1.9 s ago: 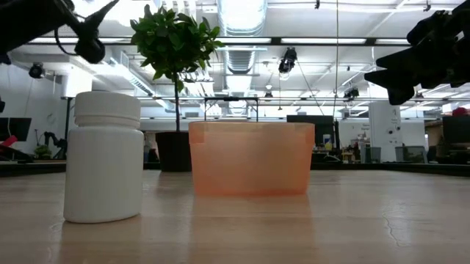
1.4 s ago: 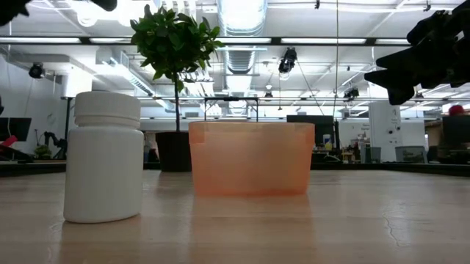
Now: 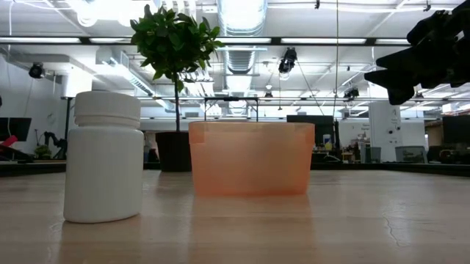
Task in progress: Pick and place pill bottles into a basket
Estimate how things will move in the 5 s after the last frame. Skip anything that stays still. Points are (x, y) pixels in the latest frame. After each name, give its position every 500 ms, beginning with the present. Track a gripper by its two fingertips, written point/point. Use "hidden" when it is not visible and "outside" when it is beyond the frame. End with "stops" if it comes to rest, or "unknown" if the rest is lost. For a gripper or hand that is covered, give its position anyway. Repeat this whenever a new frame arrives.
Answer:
robot's left gripper: outside (173, 3)/outside (164, 17)/outside (141, 50)/(138, 33) (128, 67)/(133, 54) (127, 64)/(135, 51) (122, 64)/(136, 52) (118, 56)/(132, 44) (118, 56)/(132, 43) (115, 56)/(135, 45) (117, 62)/(142, 52)

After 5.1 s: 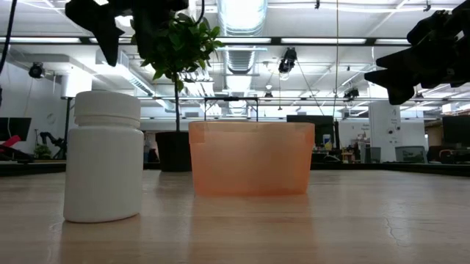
white pill bottle: hidden hidden hidden hidden hidden hidden hidden hidden hidden (142, 104) (172, 73)
robot's left gripper: (117, 65)/(142, 56) (116, 77)/(141, 69) (99, 91)/(123, 84) (99, 109)/(124, 101) (108, 115)/(134, 106) (100, 129)/(125, 122) (104, 134)/(130, 127) (109, 135)/(127, 130) (115, 129)/(126, 123) (135, 88)/(141, 78) (160, 66)/(163, 54)

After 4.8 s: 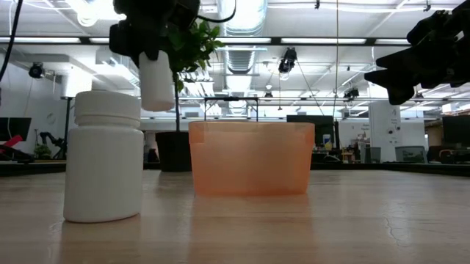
white pill bottle: (156, 76) (196, 68) (214, 80) (215, 98) (212, 124) hidden hidden hidden hidden hidden hidden
robot's left gripper: (149, 68)/(153, 56) (182, 60)/(185, 48) (204, 69)/(207, 58) (202, 86)/(204, 80) (205, 108)/(206, 104) (207, 121)/(210, 117) (208, 135)/(210, 131) (213, 133)/(216, 128) (203, 128)/(205, 122) (208, 98)/(213, 88) (186, 75)/(201, 59)

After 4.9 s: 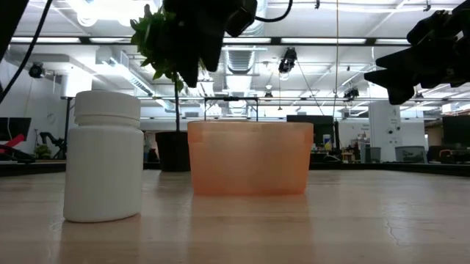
white pill bottle: (104, 157) (104, 157) (104, 157) (104, 157) (104, 157) (99, 154) (95, 150) (95, 150) (95, 154) (70, 177) (40, 188)
robot's left gripper: (192, 78)/(206, 62) (154, 56)/(171, 34) (112, 54)/(128, 27) (116, 72)/(132, 45) (116, 75)/(132, 50) (106, 93)/(119, 73) (106, 100)/(120, 79) (106, 99)/(120, 78) (107, 99)/(122, 78) (108, 99)/(122, 77) (104, 87)/(90, 50)

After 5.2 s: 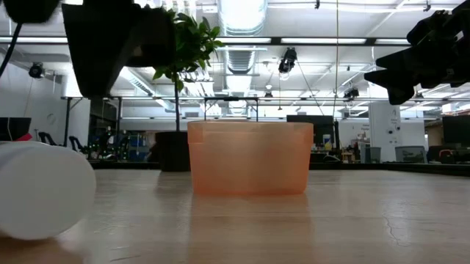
white pill bottle: (31, 190) (55, 187) (83, 183) (87, 183) (76, 184) (54, 186) (44, 187) (48, 185) (86, 167) (260, 87) (399, 35)
robot's left gripper: (110, 64)/(73, 3) (108, 55)/outside (142, 68)/(85, 26) (156, 115)/(111, 94) (171, 108)/(125, 84) (136, 130)/(76, 105) (111, 147)/(37, 121) (80, 156)/(4, 135) (149, 131)/(115, 113) (317, 25)/outside (349, 2)/outside

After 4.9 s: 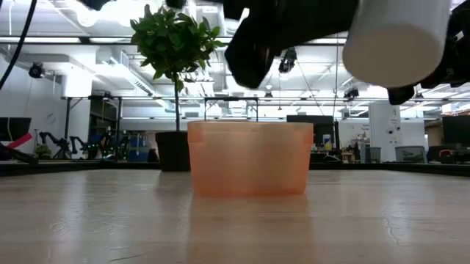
white pill bottle: (399, 22) (402, 88) (426, 101) (442, 83) (459, 66) (469, 55) hidden hidden hidden (397, 0) (449, 62)
white pill bottle: hidden hidden (223, 128) (227, 129) (231, 131) stops
translucent orange basket: (250, 158) (256, 158) (256, 147) (257, 131) (259, 116) (259, 106) stops
white pill bottle: hidden hidden hidden hidden hidden (459, 176) (466, 176) hidden hidden hidden (469, 177)
robot's left gripper: outside (356, 38)/(374, 14) (370, 54)/(390, 30) (381, 33)/outside outside outside outside outside outside outside outside

